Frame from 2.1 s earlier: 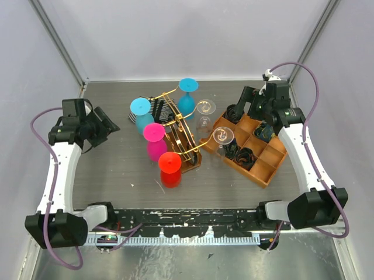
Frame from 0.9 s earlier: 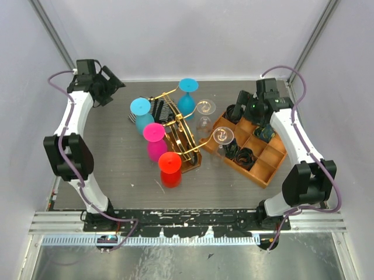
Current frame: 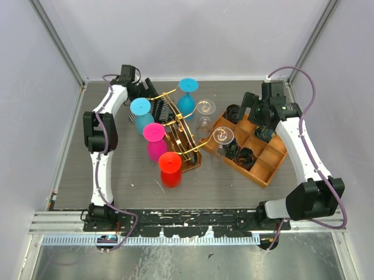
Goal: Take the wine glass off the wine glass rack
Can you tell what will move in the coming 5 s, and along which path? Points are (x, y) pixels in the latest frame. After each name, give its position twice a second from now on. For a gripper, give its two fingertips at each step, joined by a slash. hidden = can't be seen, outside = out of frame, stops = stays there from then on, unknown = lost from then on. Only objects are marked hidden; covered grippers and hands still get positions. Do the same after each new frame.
black and white striped cloth: (153, 111) (129, 118) (123, 117) (120, 116) (118, 115) (116, 115) (101, 117) (99, 117) stops
wooden compartment tray: (247, 146) (247, 146) (247, 146) (247, 146) (247, 146) (247, 146) (247, 146) (247, 146) (247, 146) (249, 139) (256, 122)
robot's left gripper: (148, 108)/(160, 99) (118, 117)/(131, 107) (120, 117)/(134, 107) (126, 123)/(141, 116) (119, 121)/(133, 112) (136, 112)/(147, 102) (110, 122)/(125, 115) (105, 127)/(121, 120) (115, 134)/(131, 124) (120, 140)/(136, 128) (119, 144)/(135, 131)
robot's right gripper: (238, 118)/(259, 124) (241, 116)/(261, 123) (240, 118)/(260, 125) (240, 119)/(261, 125) (245, 120)/(266, 126) (245, 121)/(267, 126) (244, 121)/(266, 126) (236, 128)/(256, 134) (237, 139)/(255, 145) (239, 130)/(254, 141) (252, 109)/(262, 123)

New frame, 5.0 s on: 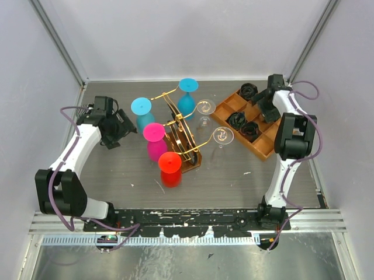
wooden compartment tray: (257, 121) (257, 121) (257, 121) (258, 120) (267, 118) (272, 117) (277, 116) stops
robot's left gripper: (119, 144)/(135, 132) (121, 147)/(136, 135) (121, 149)/(137, 136) (121, 149)/(137, 137) (121, 152)/(137, 139) (119, 153)/(135, 140) (119, 154)/(135, 141) (118, 156)/(134, 143) (115, 150)/(132, 138) (105, 140)/(123, 128) (105, 131)/(122, 119)
robot's right gripper: (253, 107)/(263, 122) (243, 96)/(260, 104) (232, 108)/(250, 109) (228, 112)/(245, 115) (243, 103)/(256, 114) (254, 93)/(265, 106) (264, 92)/(277, 104) (266, 85)/(280, 96) (254, 22)/(277, 29) (227, 82)/(244, 82) (223, 119)/(236, 122)

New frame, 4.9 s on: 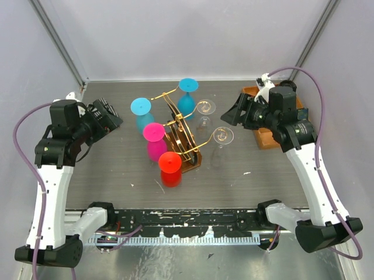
gold wine glass rack: (182, 136) (182, 136) (182, 136) (183, 135) (182, 129) (181, 120) (184, 106) (187, 100) stops
clear champagne flute: (219, 150) (219, 150) (219, 150) (220, 150) (218, 142) (215, 133) (216, 117) (220, 112) stops
red wine glass: (170, 169) (170, 169) (170, 169) (172, 169) (172, 162) (171, 151) (173, 134) (176, 128) stops
robot's left gripper: (103, 132)/(121, 120) (116, 127)/(131, 116) (117, 131)/(132, 120) (118, 134)/(133, 124) (119, 136)/(134, 125) (120, 138)/(134, 127) (120, 142)/(135, 132) (121, 144)/(136, 133) stops
robot's right gripper: (222, 117)/(236, 120) (220, 121)/(232, 122) (179, 124)/(193, 117) (182, 128)/(190, 124) (185, 123)/(189, 120) (179, 110)/(184, 107) (185, 92)/(189, 90) (186, 88)/(190, 86) (208, 75)/(218, 73) (244, 93)/(249, 98) (238, 90)/(242, 94)

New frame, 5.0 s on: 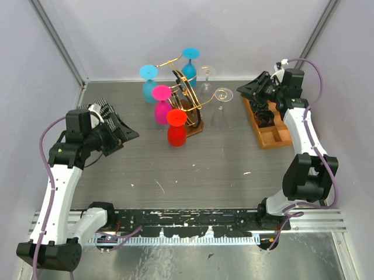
clear champagne flute: (220, 112) (220, 111) (223, 109) (225, 107) (228, 105) (245, 116) (239, 128) (185, 133) (154, 140) (142, 145) (139, 145)
robot's left gripper: (123, 145)/(137, 134) (123, 146)/(138, 135) (123, 146)/(138, 135) (123, 146)/(138, 135) (123, 146)/(138, 135) (118, 144)/(134, 134) (117, 129)/(134, 122) (129, 106)/(143, 106) (139, 111)/(150, 116) (136, 118)/(151, 124) (137, 119)/(150, 123)
robot's right gripper: (238, 90)/(241, 94) (229, 92)/(232, 95) (230, 91)/(230, 91) (222, 85)/(223, 85) (227, 91)/(228, 91) (217, 123)/(218, 122) (210, 137)/(210, 137) (171, 161)/(171, 160) (144, 174)/(144, 173) (135, 179)/(135, 178) (134, 181)/(133, 180)

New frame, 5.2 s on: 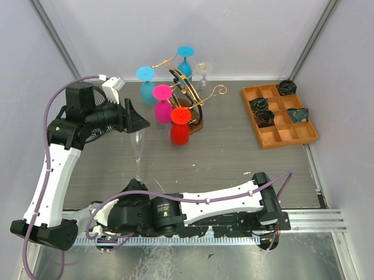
clear champagne flute: (138, 146) (132, 140) (125, 132) (119, 125) stops
robot's left gripper: (139, 120)/(148, 123) (133, 119)/(144, 121) (120, 112)/(132, 114) (111, 108)/(124, 108) (109, 108)/(121, 106) (100, 114)/(121, 111) (93, 114)/(115, 110) (85, 95)/(109, 90) (115, 96)/(136, 94) (117, 99)/(138, 98) (118, 101)/(138, 100)
robot's right gripper: (132, 181)/(132, 180) (133, 187)/(130, 171) (147, 179)/(149, 159) (171, 143)/(192, 127) (219, 98)/(244, 100) (215, 79)/(227, 86) (205, 84)/(213, 90) (191, 104)/(200, 107) (185, 111)/(194, 114) (184, 112)/(184, 112) (181, 109)/(181, 109)

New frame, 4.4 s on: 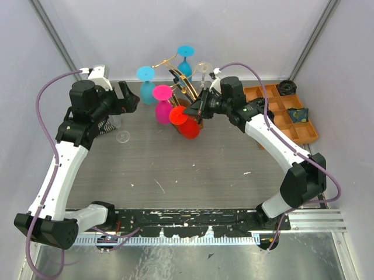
red wine glass: (185, 123) (182, 121) (177, 120) (176, 118) (177, 116) (199, 122) (240, 137) (282, 152) (289, 151) (277, 143) (283, 138)
robot's left gripper: (118, 99)/(138, 97) (118, 101)/(138, 100) (117, 103)/(138, 101) (118, 106)/(138, 104) (117, 107)/(137, 106) (116, 107)/(136, 106) (115, 108)/(136, 106) (116, 111)/(136, 109) (116, 112)/(136, 111) stops
robot's right gripper: (184, 113)/(184, 113) (183, 110)/(183, 110) (178, 108)/(178, 108) (173, 108)/(173, 108) (170, 101)/(170, 101) (195, 112)/(196, 112) (254, 141)/(255, 141) (277, 152)/(277, 152) (265, 152)/(265, 152) (263, 155)/(264, 155) (256, 159)/(263, 153)

